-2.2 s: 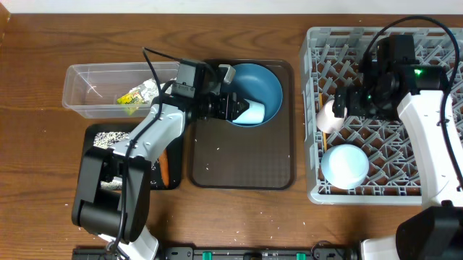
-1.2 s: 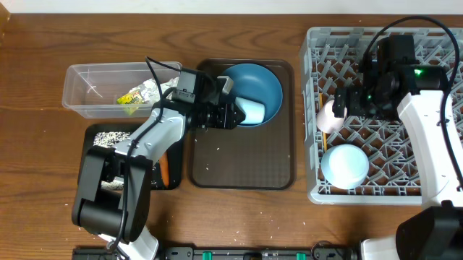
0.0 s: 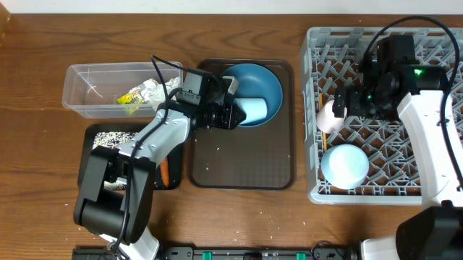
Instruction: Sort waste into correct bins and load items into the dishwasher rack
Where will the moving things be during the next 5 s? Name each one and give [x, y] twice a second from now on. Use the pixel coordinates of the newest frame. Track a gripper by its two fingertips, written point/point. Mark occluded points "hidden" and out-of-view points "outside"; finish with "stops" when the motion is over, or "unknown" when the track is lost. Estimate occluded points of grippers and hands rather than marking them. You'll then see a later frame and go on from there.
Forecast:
light blue cup: [250, 110] [250, 109] [246, 107] [248, 100] [256, 91] [261, 88] [263, 88] [262, 93] [259, 102] stops
robot's left gripper: [240, 115]/[245, 116] [240, 114]/[243, 115] [242, 112]/[243, 112] [230, 91]/[230, 91] [229, 92]/[248, 96] [230, 72]/[256, 80] [234, 68]/[256, 74] [250, 77]/[268, 85] [254, 98]/[268, 103] [244, 96]/[258, 99] [248, 103]/[257, 104]

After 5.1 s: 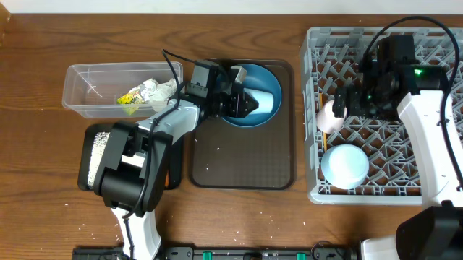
light blue cup: [258, 101] [250, 97] [249, 84] [253, 85] [276, 104] [280, 106] [279, 104] [279, 103] [298, 103] [331, 103] [366, 104]
robot's left gripper: [250, 103]/[257, 104] [252, 102]/[252, 102] [242, 80]/[242, 80] [246, 84]/[246, 84] [274, 107]/[274, 107] [275, 108]/[276, 108] [273, 105]/[273, 105] [274, 105]/[274, 105] [274, 104]/[276, 105] [253, 85]/[259, 86] [251, 87]/[259, 88]
robot's right gripper: [334, 108]/[371, 111] [334, 109]/[371, 111] [334, 108]/[371, 111] [305, 117]/[329, 118] [301, 110]/[309, 101] [284, 119]/[289, 109] [284, 117]/[289, 107] [283, 112]/[289, 101] [290, 108]/[295, 99] [333, 104]/[348, 105] [372, 101]/[393, 105]

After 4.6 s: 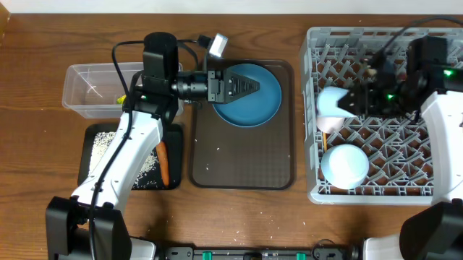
light blue cup: [337, 103] [373, 104] [379, 110] [377, 115] [374, 116] [372, 116] stops
robot's left gripper: [252, 85]/[259, 85] [251, 87]/[259, 88] [251, 87]/[260, 89] [251, 87]/[260, 89] [250, 87]/[260, 89] [250, 87]/[260, 89] [190, 39]/[204, 42] [122, 44]/[135, 36] stops
robot's right gripper: [344, 104]/[361, 106] [375, 103]/[397, 108] [376, 111]/[398, 116] [373, 114]/[394, 119] [366, 113]/[401, 122] [358, 110]/[394, 120] [323, 94]/[349, 97] [225, 104]/[249, 86] [207, 113]/[228, 96] [212, 117]/[225, 107] [216, 121]/[224, 115]

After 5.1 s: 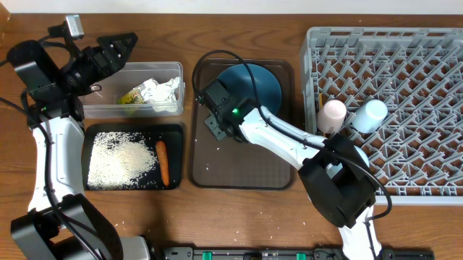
large dark blue bowl: [247, 95] [250, 98] [249, 97] [245, 92] [282, 69] [372, 48] [415, 49] [402, 61] [388, 59] [400, 72] [412, 95]
robot's right gripper: [217, 121]/[224, 116] [222, 122]/[224, 120] [225, 122]/[225, 122] [217, 116]/[217, 116] [265, 72]/[265, 72] [396, 41]/[396, 41] [430, 45]/[430, 45] [410, 53]/[410, 53] [399, 50]/[399, 50] [423, 63]/[423, 63] outside

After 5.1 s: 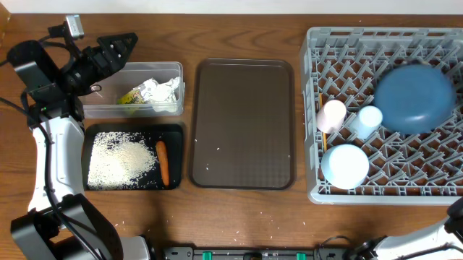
robot's right gripper: outside [451, 77]/[451, 84] [418, 94]/[419, 95] [438, 108]/[441, 110] [425, 73]/[433, 80] [355, 74]/[391, 80] [354, 75]/[391, 80] [354, 75]/[391, 80] [376, 73]/[423, 74] [394, 126]/[459, 116] [407, 194]/outside

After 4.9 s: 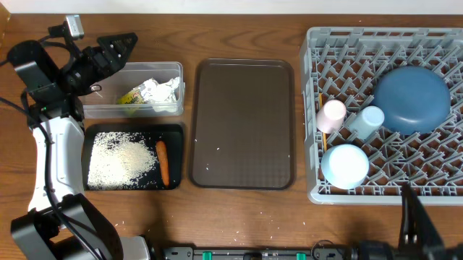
robot's left gripper: [123, 44]/[135, 37] [123, 44]/[135, 37] [123, 44]/[135, 37] [123, 44]/[135, 37] [123, 44]/[135, 37] [123, 44]/[135, 37] [123, 44]/[135, 37] [123, 44]/[135, 37] [123, 44]/[135, 37] [121, 38]/[136, 34] [170, 49]/[194, 83]
robot's right gripper: [408, 181]/outside [378, 205]/[440, 193] [365, 162]/[418, 152] [349, 145]/[395, 136] [332, 146]/[371, 138] [327, 152]/[367, 144] stops

